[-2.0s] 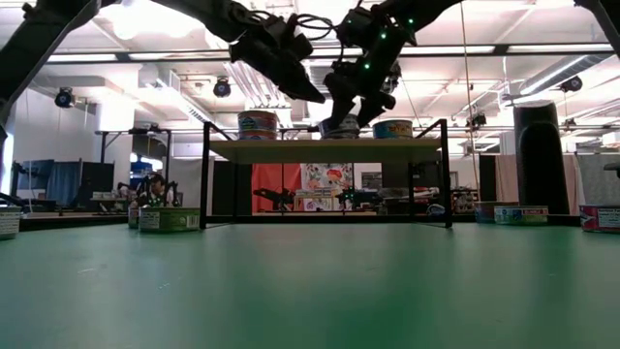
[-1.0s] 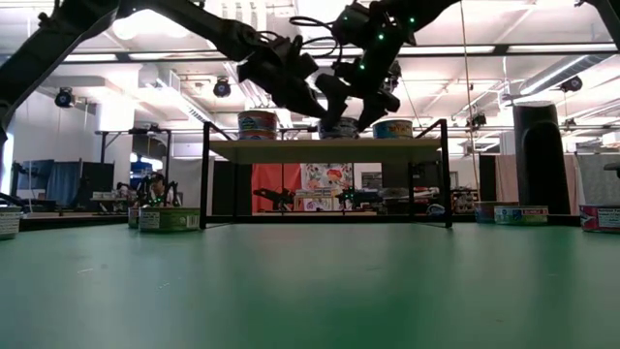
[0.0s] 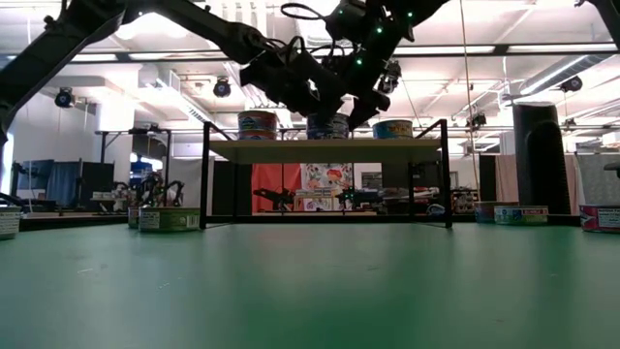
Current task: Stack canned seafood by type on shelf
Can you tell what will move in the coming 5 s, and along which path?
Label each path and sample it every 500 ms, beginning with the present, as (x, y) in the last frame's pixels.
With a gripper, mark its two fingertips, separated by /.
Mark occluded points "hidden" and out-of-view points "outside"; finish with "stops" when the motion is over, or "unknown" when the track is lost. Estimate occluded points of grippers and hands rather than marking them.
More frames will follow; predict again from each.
dark blue seafood can: (327, 121) (327, 121) (326, 120) (326, 120) (328, 123) (336, 125) (346, 126) stops
dark blue seafood can: (327, 134) (327, 134) (326, 134) (326, 134) (328, 136) (336, 137) (346, 138) stops
robot's left gripper: (333, 119)/(330, 118) (331, 124)/(328, 123) (336, 96)/(333, 94) outside outside outside outside outside (252, 22)/(244, 18) (264, 96)/(262, 97) (249, 90)/(241, 87)
robot's right gripper: (318, 136)/(343, 140) (332, 140)/(353, 141) (329, 96)/(351, 102) (324, 105)/(338, 106) (319, 124)/(322, 124) (339, 133)/(340, 133) (345, 133)/(345, 133) (343, 130)/(343, 130) (345, 83)/(345, 83) (410, 69)/(411, 69) outside

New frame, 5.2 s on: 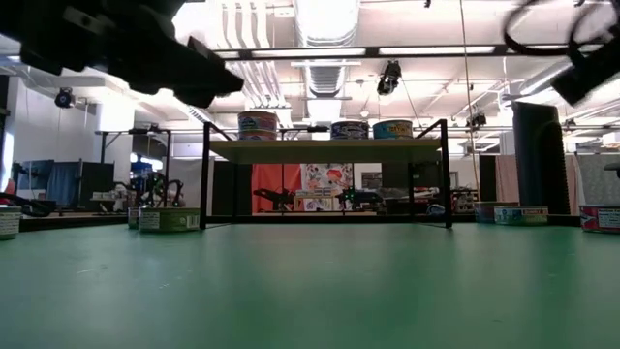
teal skipjack tuna can: hidden hidden (612, 234) (592, 234) (572, 234) (533, 234) (415, 233) (367, 233) (371, 234) (383, 235) (389, 236)
robot's left gripper: (237, 84)/(228, 79) (251, 115)/(243, 111) (259, 189)/(254, 191) (210, 202)/(195, 204) (210, 201)/(196, 202) (225, 182)/(212, 180) (250, 167)/(225, 157) (258, 201)/(248, 197) (313, 249)/(313, 264) (354, 249)/(363, 262) (360, 249)/(369, 265)
robot's right gripper: outside outside outside outside outside outside (547, 239)/(509, 239) (558, 239)/(502, 235) (491, 227)/(459, 220) (383, 208)/(389, 201) (405, 251)/(402, 237)

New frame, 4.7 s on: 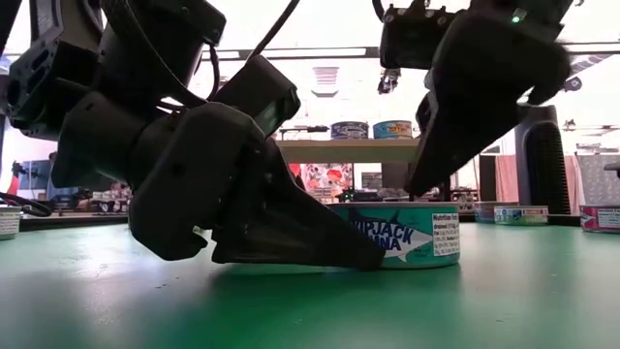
teal skipjack tuna can: (389, 236) (389, 236) (389, 236) (377, 184) (354, 146) (327, 139) (300, 131) (297, 131) (300, 133) (305, 136) (311, 137)
robot's left gripper: (356, 252)/(365, 266) (362, 247)/(370, 263) (368, 240)/(381, 252) (354, 212)/(372, 227) (312, 109)/(333, 110) (284, 122)/(307, 124) (281, 135)/(303, 137) (276, 139)/(298, 142) (263, 110)/(282, 115) (271, 98)/(290, 103) (288, 103)/(308, 108)
robot's right gripper: (400, 213)/(398, 207) (387, 299)/(387, 271) (349, 278)/(355, 252) (404, 158)/(403, 164) (389, 52)/(394, 73) (315, 54)/(327, 59) (293, 111)/(293, 111) (288, 139)/(289, 139) (293, 144)/(294, 144) (304, 135)/(305, 135) (325, 81)/(325, 81)

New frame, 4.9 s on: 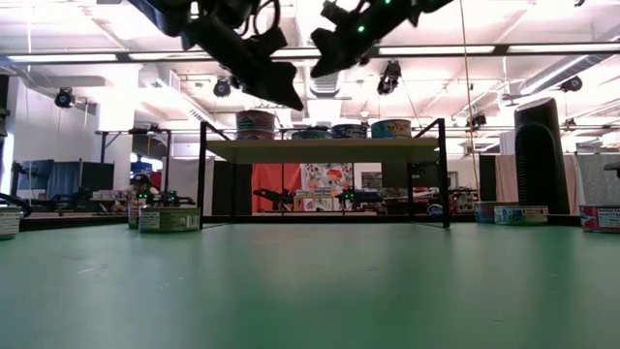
robot's left gripper: (282, 102)/(302, 108) (301, 111)/(318, 112) (302, 108)/(318, 108) (300, 125)/(316, 130) (293, 131)/(307, 139) (290, 133)/(305, 141) (290, 133)/(304, 141) (292, 115)/(307, 120) (293, 101)/(309, 104) (298, 107)/(313, 108) (340, 83)/(347, 76)
robot's right gripper: (312, 80)/(312, 80) (344, 111)/(344, 111) (346, 126)/(346, 126) (348, 131)/(348, 131) (346, 130)/(346, 130) (346, 129)/(346, 129) (350, 129)/(350, 129) (344, 132)/(344, 132) (343, 127)/(343, 127) (350, 108)/(351, 108) (390, 20)/(390, 20)

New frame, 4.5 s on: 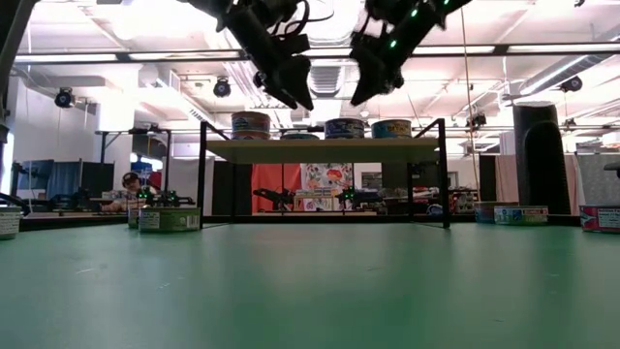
red albacore tuna can: (607, 218) (607, 218) (607, 218) (607, 218) (552, 222) (483, 226) (479, 226) (474, 223) (467, 229) stops
robot's left gripper: (298, 107)/(313, 108) (340, 83)/(347, 76) (307, 79)/(308, 51) (260, 105)/(227, 77) (246, 131)/(199, 100) (319, 192)/(288, 187) (403, 234)/(395, 228) (395, 256)/(375, 248) (346, 239)/(324, 221) (353, 240)/(341, 223) (343, 235)/(356, 233)
robot's right gripper: (350, 108)/(351, 108) (390, 20)/(390, 20) (514, 137)/(514, 137) outside (525, 221)/(525, 221) (596, 243)/(595, 243) (547, 272)/(547, 272) (523, 248)/(523, 248) outside (590, 297)/(557, 266) (504, 275)/(501, 264)

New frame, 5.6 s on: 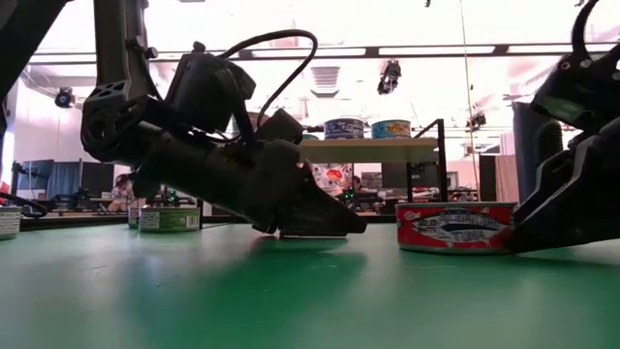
red albacore tuna can: (456, 228) (438, 229) (447, 229) (444, 229) (431, 211) (391, 135) (360, 113) (343, 106) (347, 121) stops
robot's left gripper: (343, 235)/(358, 230) (358, 240)/(374, 237) (366, 250)/(385, 252) (367, 252)/(386, 255) (369, 249)/(387, 252) (313, 165)/(315, 158) (284, 97)/(277, 89) (292, 82)/(290, 83) (303, 92)/(298, 89) (314, 94)/(310, 92) (342, 112)/(345, 109)
robot's right gripper: (494, 272)/(487, 259) (432, 277)/(432, 262) (406, 263)/(418, 247) (389, 257)/(407, 246) (383, 256)/(400, 244) (385, 146)/(397, 153) (342, 85)/(360, 94) (331, 117)/(341, 119) (343, 120)/(346, 130) (344, 122)/(349, 132) (340, 131)/(352, 138)

